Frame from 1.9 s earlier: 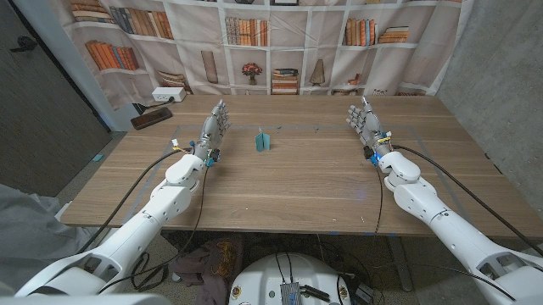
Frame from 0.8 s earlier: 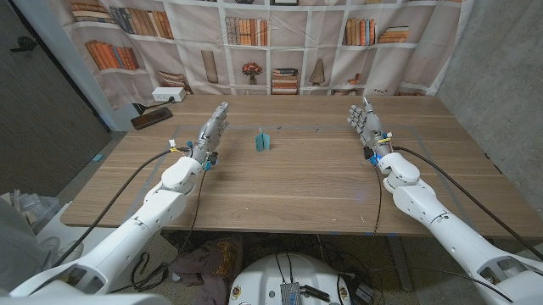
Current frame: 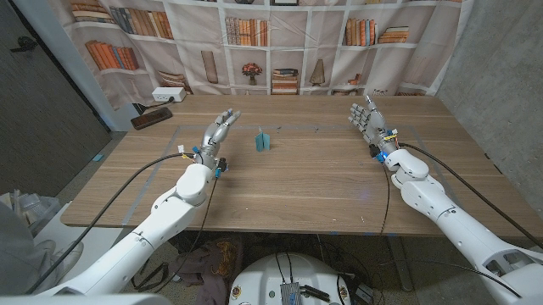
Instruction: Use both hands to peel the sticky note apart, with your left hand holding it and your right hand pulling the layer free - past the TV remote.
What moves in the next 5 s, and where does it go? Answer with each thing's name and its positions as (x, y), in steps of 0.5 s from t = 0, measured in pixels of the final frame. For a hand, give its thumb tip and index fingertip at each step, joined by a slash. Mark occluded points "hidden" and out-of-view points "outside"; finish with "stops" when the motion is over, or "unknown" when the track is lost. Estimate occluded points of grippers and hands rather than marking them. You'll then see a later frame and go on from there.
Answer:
left robot hand: (240, 113)/(231, 109) (241, 115)/(230, 110) (242, 119)/(229, 111) (243, 122)/(226, 115) (246, 126)/(230, 119) (249, 129)/(237, 123) (250, 133)/(239, 125) (252, 137)/(242, 128) (256, 139)/(248, 129) (261, 140)/(251, 133) (261, 143)/(252, 136)

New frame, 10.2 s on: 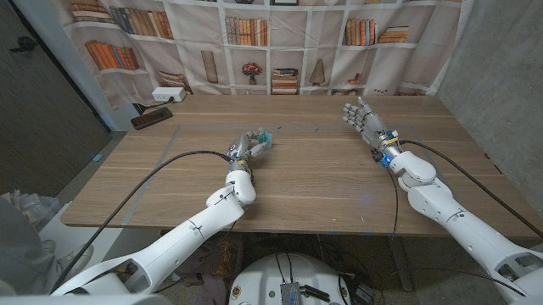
teal folded sticky note: (265, 140) (265, 140) (265, 140) (265, 140) (263, 139) (262, 138) (261, 133) (261, 129) (263, 126) (264, 123) (268, 122)
left robot hand: (267, 142)/(261, 136) (266, 143)/(259, 136) (264, 143)/(258, 137) (264, 143)/(258, 138) (262, 142)/(257, 138) (260, 141)/(257, 137) (259, 137)/(255, 134) (259, 134)/(255, 131) (259, 131)/(255, 128) (260, 128)/(255, 125) (263, 127)/(259, 125)
right robot hand: (359, 97)/(345, 104) (361, 98)/(347, 105) (361, 99)/(348, 105) (363, 99)/(349, 105) (363, 99)/(349, 106) (363, 99)/(350, 106) (364, 99)/(350, 106) (362, 99)/(349, 105) (359, 100)/(347, 104) (356, 100)/(346, 103) (343, 103)/(342, 102)

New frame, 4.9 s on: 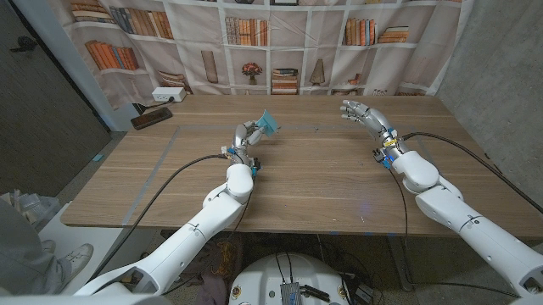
teal folded sticky note: (267, 123) (270, 121) (273, 118) (276, 117) (279, 115) (282, 113) (283, 112) (285, 109) (289, 109) (295, 108) (298, 109)
left robot hand: (263, 128)/(259, 125) (266, 126)/(261, 123) (270, 123)/(265, 121) (273, 122)/(269, 119) (276, 120)/(272, 117) (279, 119)/(275, 114) (281, 118)/(277, 114) (283, 115)/(277, 111) (287, 115)/(283, 111) (292, 114)/(288, 110) (295, 114)/(290, 110)
right robot hand: (344, 102)/(343, 103) (336, 105)/(338, 99) (331, 106)/(335, 97) (327, 108)/(333, 96) (324, 110)/(332, 96) (321, 114)/(329, 97) (319, 117)/(328, 98) (317, 118)/(327, 100) (318, 113)/(329, 98) stops

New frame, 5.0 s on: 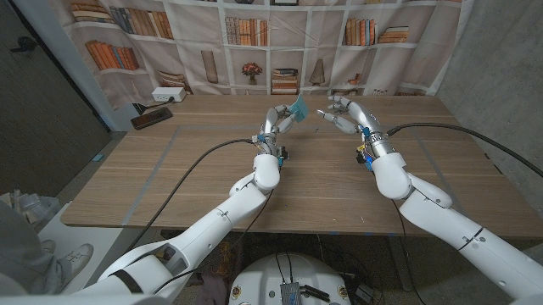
teal folded sticky note: (298, 109) (300, 111) (302, 112) (305, 113) (309, 114) (310, 115) stops
left robot hand: (295, 114)/(290, 110) (297, 116)/(292, 111) (299, 118)/(295, 112) (303, 119)/(299, 113) (306, 120)/(302, 115) (306, 121)/(304, 115) stops
right robot hand: (317, 111)/(328, 97) (314, 110)/(327, 94) (310, 110)/(322, 94) (305, 111)/(317, 93) (302, 112)/(314, 100) (302, 111)/(312, 104) (303, 110)/(314, 106) (305, 110)/(316, 107) (307, 109)/(319, 109) (309, 111)/(320, 110) (312, 112)/(321, 110)

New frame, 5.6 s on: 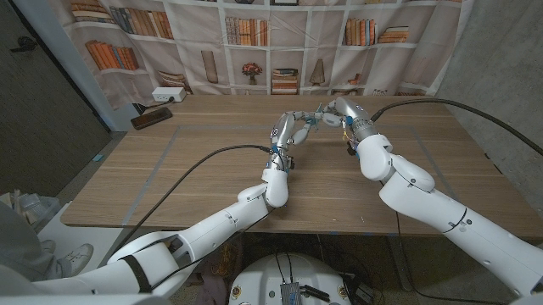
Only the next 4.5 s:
robot's right hand: (317, 113) (319, 117) (319, 119) (317, 121) (318, 122) (319, 123) (319, 128) (320, 125) stops

